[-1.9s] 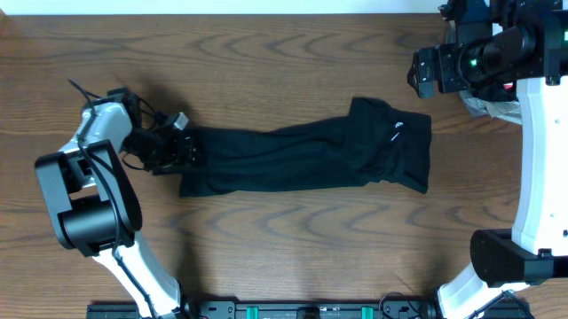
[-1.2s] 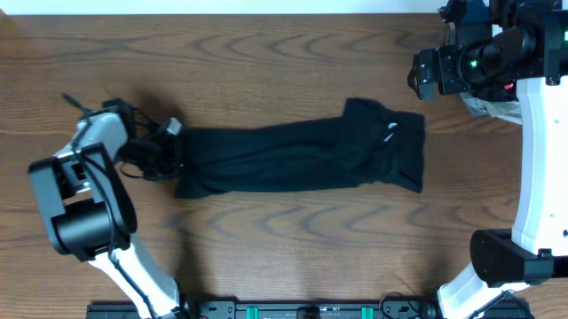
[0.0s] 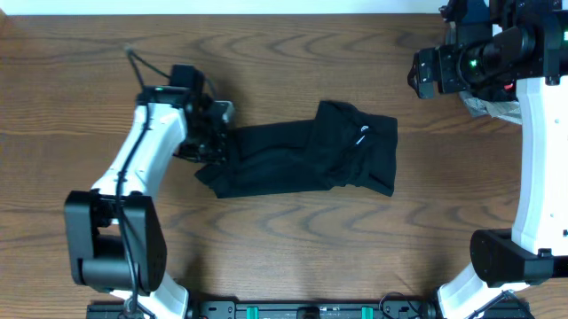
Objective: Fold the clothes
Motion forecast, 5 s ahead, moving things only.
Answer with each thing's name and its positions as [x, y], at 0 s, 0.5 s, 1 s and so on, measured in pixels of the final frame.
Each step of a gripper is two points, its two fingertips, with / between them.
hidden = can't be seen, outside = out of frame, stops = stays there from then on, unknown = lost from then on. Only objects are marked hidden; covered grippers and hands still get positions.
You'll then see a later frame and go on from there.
robot's left gripper: [225, 160]/[227, 160] [239, 158]/[241, 158] [243, 157]/[245, 157] [249, 156]/[264, 159] [235, 151]/[270, 156] [221, 162]/[227, 162] [215, 158]/[217, 158] [242, 160]/[243, 160] [292, 168]/[294, 168] [265, 140]/[266, 140] [245, 139]/[245, 139]

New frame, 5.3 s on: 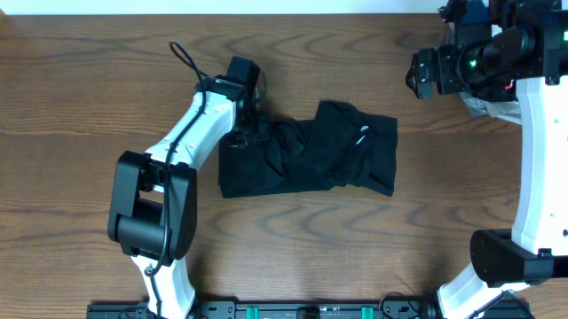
black garment with white logo: [312, 153] [312, 153] [312, 153] [312, 153] [312, 153] [312, 153] [312, 153] [306, 154] [319, 152] [360, 147] [353, 146]
robot's left gripper: [259, 143]/[259, 143] [297, 149]/[297, 149] [266, 145]/[267, 145] [271, 153]/[272, 152] [292, 155]/[293, 155] [238, 129]/[261, 128] [201, 126]/[224, 122] [197, 126]/[221, 122] stops
robot's right gripper: [409, 79]/[461, 72] [409, 79]/[461, 72] [408, 78]/[460, 71] [397, 84]/[445, 79] [387, 96]/[431, 95] [378, 121]/[412, 126] [363, 140]/[398, 146] [349, 146]/[377, 150] [365, 157]/[365, 157] [422, 149]/[423, 149] [375, 107]/[375, 107]

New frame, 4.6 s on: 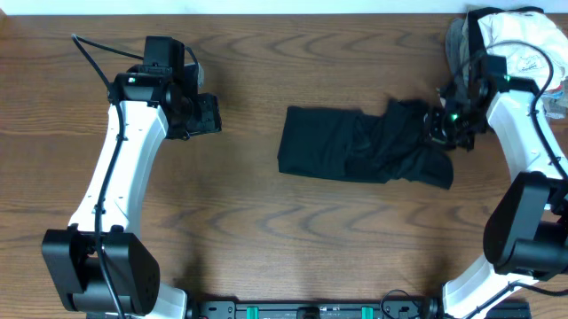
black garment with white logo: [369, 145] [349, 146] [328, 146] [311, 146] [308, 144] [305, 143] [304, 143] [304, 143] [302, 132] [312, 105] [372, 40]
robot's right gripper: [422, 141]/[422, 141] [359, 107]/[360, 107] [307, 132]/[316, 130] [280, 140]/[301, 131] [300, 130]/[326, 120] [338, 112]/[371, 109] [328, 129]/[354, 126] [319, 126]/[340, 125] [314, 132]/[315, 132] [334, 92]/[335, 93] [392, 8]/[393, 9]

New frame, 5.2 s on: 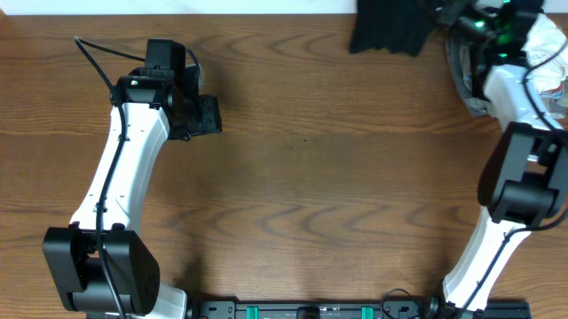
black garment with white logo: [394, 18] [475, 12] [515, 9] [545, 6] [531, 6] [523, 12] [522, 16] [526, 17] stops
robot's right gripper: outside outside outside outside outside [551, 2]/[550, 4] [543, 4]/[522, 39] [540, 0]/[518, 39] [523, 8]/[523, 47] [496, 21]/[537, 28] [544, 25]/[566, 40]

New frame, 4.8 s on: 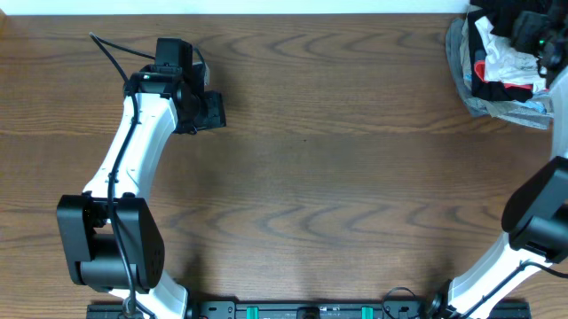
robot's right gripper: [527, 22]/[553, 28] [538, 35]/[552, 52] [542, 33]/[544, 43] [540, 38]/[540, 38] [534, 64]/[534, 64] [514, 36]/[526, 42] [513, 2]/[549, 4] outside/[555, 5] outside [536, 25]/[564, 42] [527, 34]/[554, 50]

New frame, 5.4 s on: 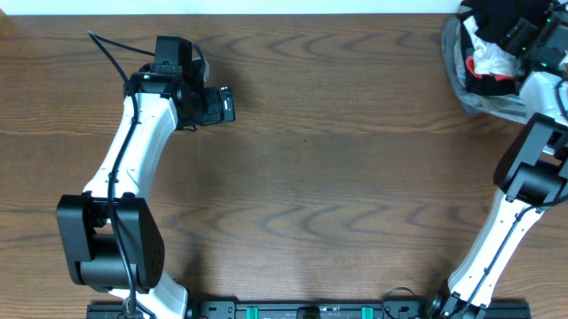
black garment with white logo: [506, 15] [484, 14] [466, 13] [464, 15] stops
stack of folded clothes: [503, 64] [482, 60] [464, 58] [458, 59] [453, 60] stops
robot's right gripper: [513, 29]/[540, 44] [491, 24]/[518, 38] [462, 20]/[490, 33] [446, 35]/[482, 48] outside/[491, 7] [435, 14]/[483, 9] [470, 63]/[536, 61] [433, 161]/[485, 160] [421, 175]/[469, 174] [414, 179]/[462, 175] [414, 179]/[462, 175]

